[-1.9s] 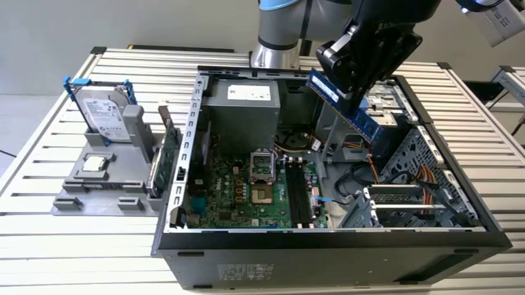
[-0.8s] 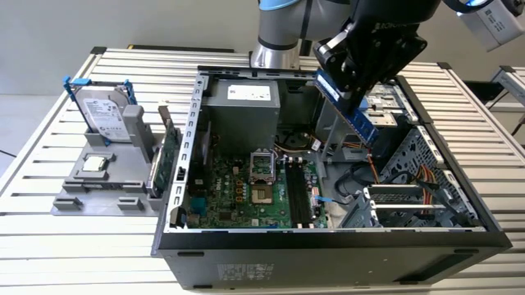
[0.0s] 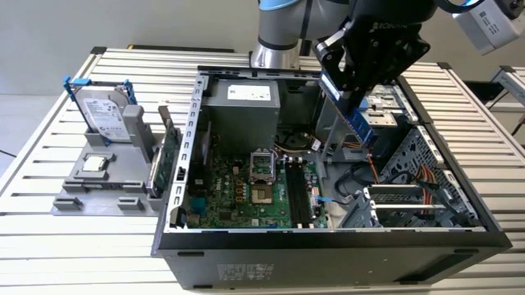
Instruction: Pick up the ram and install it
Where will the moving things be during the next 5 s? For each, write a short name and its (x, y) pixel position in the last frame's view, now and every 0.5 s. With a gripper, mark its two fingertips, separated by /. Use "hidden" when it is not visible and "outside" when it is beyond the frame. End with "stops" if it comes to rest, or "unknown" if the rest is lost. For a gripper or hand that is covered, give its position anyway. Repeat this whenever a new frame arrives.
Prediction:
blue RAM stick: (345, 107) (345, 108) (345, 109) (344, 110) (343, 113) (342, 115) (341, 118) (340, 120) stops
gripper: (347, 110)/(347, 110) (347, 110)/(347, 110) (347, 110)/(347, 110) (347, 111)/(347, 111) (345, 115)/(345, 115) (344, 118)/(344, 118) (343, 120)/(343, 120) (342, 123)/(342, 123) (342, 124)/(342, 124) stops

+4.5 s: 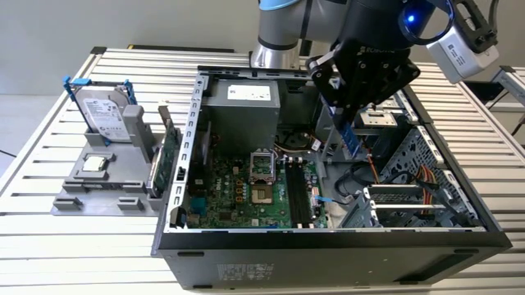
blue RAM stick: (339, 122) (338, 123) (337, 124) (337, 126) (336, 127) (335, 129) (335, 131) (334, 132) (333, 135) (332, 138) (330, 141)
gripper: (341, 125)/(341, 125) (340, 127)/(340, 127) (339, 128)/(339, 128) (338, 129)/(338, 129) (338, 129)/(338, 129) (338, 129)/(338, 129) (337, 131)/(337, 131) (336, 133)/(336, 133) (334, 135)/(334, 135) (333, 138)/(333, 138) (332, 142)/(332, 142)

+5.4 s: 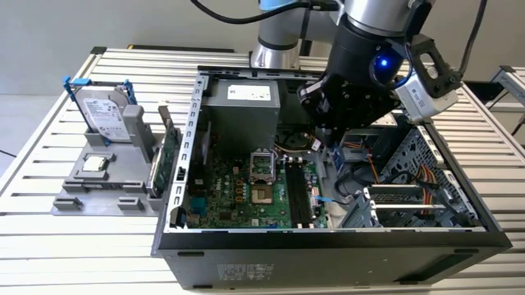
blue RAM stick: (329, 143) (328, 144) (327, 147) (327, 147) (326, 147) (326, 147) (326, 149) (326, 150) (326, 151) stops
gripper: (331, 143)/(331, 143) (330, 145)/(330, 145) (330, 147)/(330, 147) (329, 148)/(329, 148) (329, 148)/(329, 148) (329, 148)/(329, 148) (328, 150)/(328, 150) (328, 150)/(328, 150) (328, 151)/(328, 151) stops

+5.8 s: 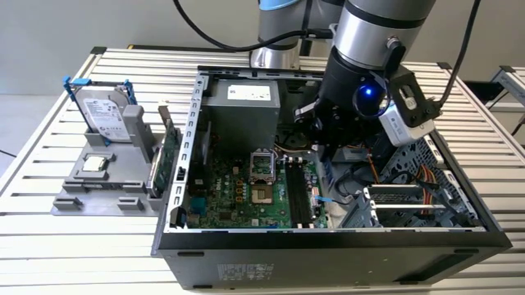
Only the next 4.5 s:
blue RAM stick: (324, 158) (323, 160) (322, 163) (321, 165) (320, 168) (319, 170) (318, 172) (317, 173) stops
gripper: (325, 158)/(325, 158) (324, 160)/(324, 160) (323, 162)/(323, 162) (322, 165)/(322, 165) (321, 167)/(321, 167) (320, 170)/(320, 170) (319, 172)/(319, 172) (319, 173)/(319, 173) stops

